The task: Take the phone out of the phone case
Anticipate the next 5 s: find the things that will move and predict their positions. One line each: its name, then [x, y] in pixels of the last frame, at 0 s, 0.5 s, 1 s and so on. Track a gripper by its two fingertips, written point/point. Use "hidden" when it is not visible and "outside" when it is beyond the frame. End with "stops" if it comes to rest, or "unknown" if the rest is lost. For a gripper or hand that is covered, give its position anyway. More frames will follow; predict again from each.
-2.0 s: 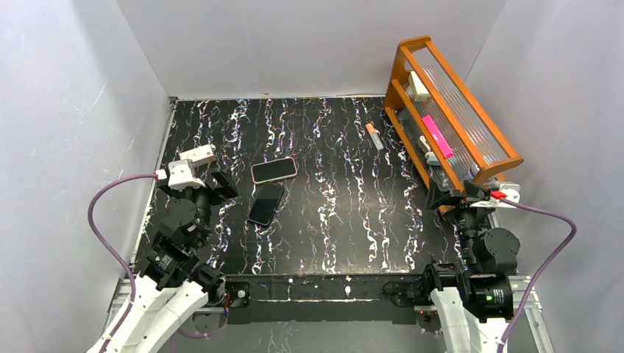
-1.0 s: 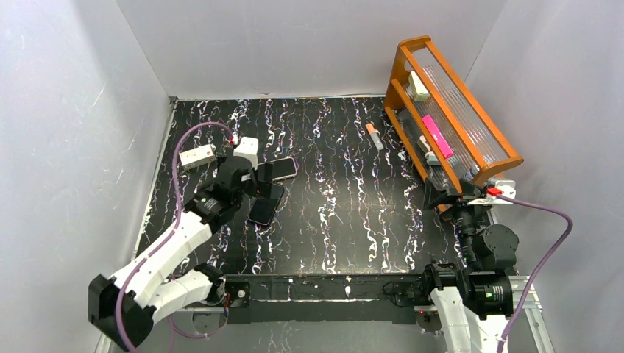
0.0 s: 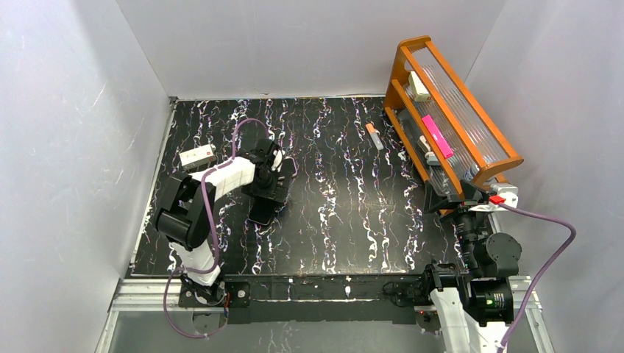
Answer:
black phone: [266, 204] [267, 204] [272, 205] [298, 206] [302, 206] [303, 205] [306, 202] [313, 193] [321, 187] [317, 185] [312, 184]
black phone case: [266, 204] [267, 204] [272, 205] [298, 206] [302, 206] [303, 205] [306, 202] [313, 193] [321, 187] [317, 185] [312, 184]
robot's left gripper: [256, 198]/[281, 203] [258, 199]/[280, 203] [267, 203]/[286, 202] [293, 205]/[309, 199] [298, 207]/[310, 197] [299, 207]/[309, 196] [298, 205]/[308, 193] [298, 188]/[311, 181] [304, 179]/[313, 179] [310, 178]/[314, 177] [313, 178]/[314, 178]
robot's right gripper: [428, 179]/[460, 179] [424, 179]/[456, 179] [395, 177]/[419, 174] [350, 197]/[366, 191] [319, 212]/[337, 208] [306, 213]/[319, 211] [307, 211]/[308, 211] [325, 200]/[326, 200] [328, 197]/[329, 197] [325, 196]/[326, 196] [320, 194]/[320, 194]

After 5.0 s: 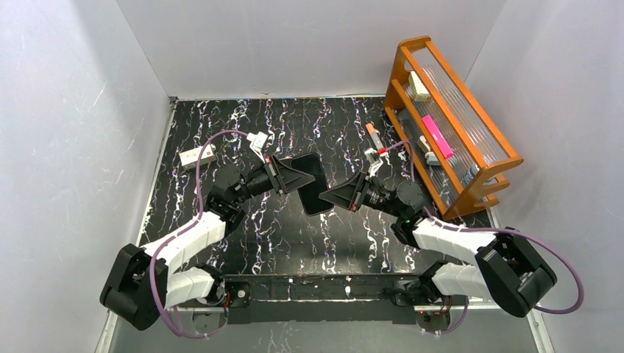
black phone: [312, 184] [309, 178] [308, 171] [310, 171] [310, 170] [308, 168] [307, 167] [305, 165] [304, 167] [299, 164] [302, 171]
black phone case: [312, 184] [309, 178] [308, 171] [310, 171] [310, 170] [308, 168] [307, 167] [305, 165] [304, 167] [299, 164] [302, 171]
robot's left gripper: [313, 178]/[314, 178] [309, 170]/[309, 170] [306, 164]/[306, 163] [306, 162]/[306, 161] [305, 160]/[305, 160] [305, 160]/[305, 159] [304, 160]/[304, 159] [303, 156]/[303, 155] [301, 156]/[301, 155] [304, 157]/[304, 156] [306, 163]/[306, 163]
robot's right gripper: [320, 194]/[320, 194] [318, 191]/[320, 186] [316, 195]/[318, 190] [315, 192]/[316, 188] [314, 193]/[315, 190] [313, 194]/[314, 191] [311, 196]/[312, 192] [309, 197]/[310, 191] [308, 206]/[309, 201] [313, 213]/[314, 201] [309, 213]/[308, 200]

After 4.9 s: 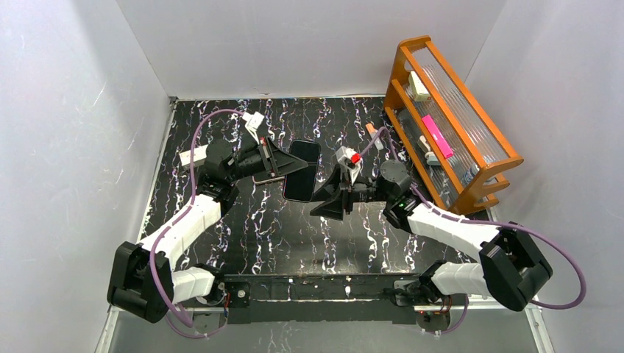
robot's right gripper: [310, 212]/[310, 199] [307, 211]/[305, 201] [305, 209]/[304, 200] [305, 209]/[305, 208] [304, 204]/[304, 203] [308, 205]/[307, 204] [308, 205]/[308, 203] [314, 207]/[315, 196] [315, 203]/[316, 192] [313, 198]/[314, 192] [311, 197]/[312, 192]

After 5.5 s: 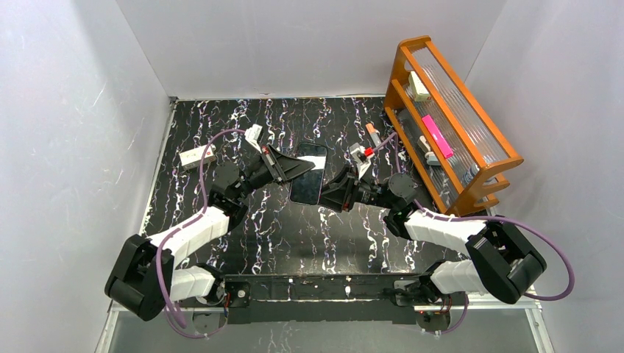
black phone: [308, 174] [311, 170] [315, 170] [320, 179] [321, 181] [322, 182] [323, 183] [324, 185] stops
black phone case: [308, 174] [311, 170] [315, 170] [320, 179] [321, 181] [322, 182] [323, 183] [324, 185] stops
robot's left gripper: [314, 165]/[314, 165] [316, 165]/[316, 164] [306, 166]/[318, 162] [293, 170]/[313, 181] [296, 184]/[309, 202] [302, 183]/[312, 200] [309, 187]/[316, 201] [315, 189]/[319, 202] [318, 194]/[318, 196] stops
robot's right gripper: [311, 198]/[312, 193] [311, 194]/[312, 193] [315, 191]/[316, 190] [319, 197]/[320, 198] stops

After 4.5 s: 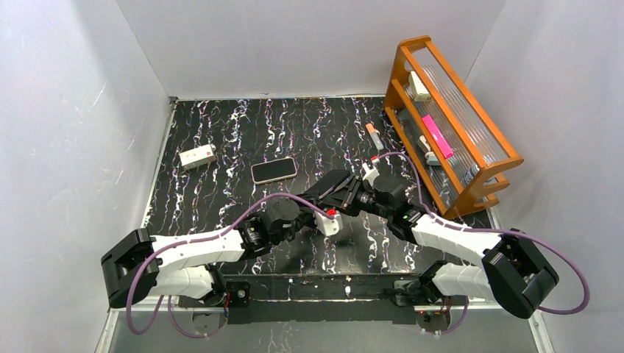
black phone: [325, 188] [326, 188] [325, 189] [320, 188] [313, 184] [307, 171] [312, 170] stops
black phone case: [326, 188] [328, 188] [329, 189] [332, 185] [342, 170] [339, 158] [339, 167] stops
robot's left gripper: [317, 193]/[317, 194] [317, 193]/[317, 194] [315, 194]/[315, 195] [309, 193]/[309, 193] [302, 189]/[302, 190] [301, 177]/[301, 177] [300, 171]/[300, 172] [308, 167]/[309, 168] [319, 170]/[319, 170] [309, 163]/[309, 163] [306, 164]/[306, 164]
robot's right gripper: [322, 199]/[323, 200] [322, 200]/[324, 202] [322, 201]/[324, 203] [320, 203]/[322, 204] [341, 190]/[343, 191] [340, 176]/[342, 177] [335, 180]/[347, 183] [342, 178]/[361, 180] [351, 178]/[372, 180] [336, 182]/[359, 182] [345, 178]/[370, 176]

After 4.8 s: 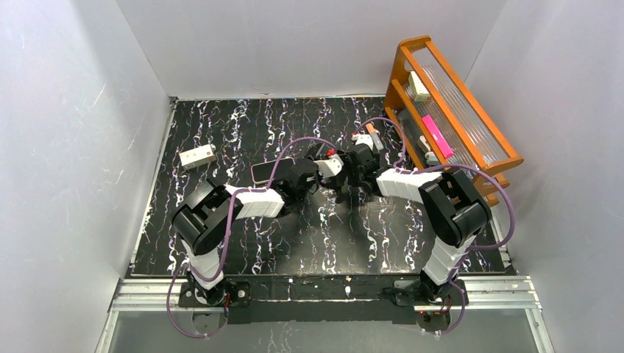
phone in pink case: [274, 171] [274, 171] [274, 171] [274, 171] [274, 171] [274, 171] [274, 171] [274, 171] [272, 174] [260, 189] [250, 202]
robot's left gripper: [307, 162]/[307, 163] [307, 165]/[307, 165] [307, 170]/[307, 171] [303, 174]/[308, 182] [297, 170]/[312, 185] [291, 178]/[311, 178] [262, 168]/[282, 154] [266, 147]/[289, 142] [279, 157]/[299, 158] [272, 181]/[292, 183] [245, 190]/[270, 183]
robot's right gripper: [341, 178]/[366, 177] [347, 175]/[372, 172] [353, 180]/[379, 180] [354, 181]/[379, 183] [352, 182]/[377, 184] stops

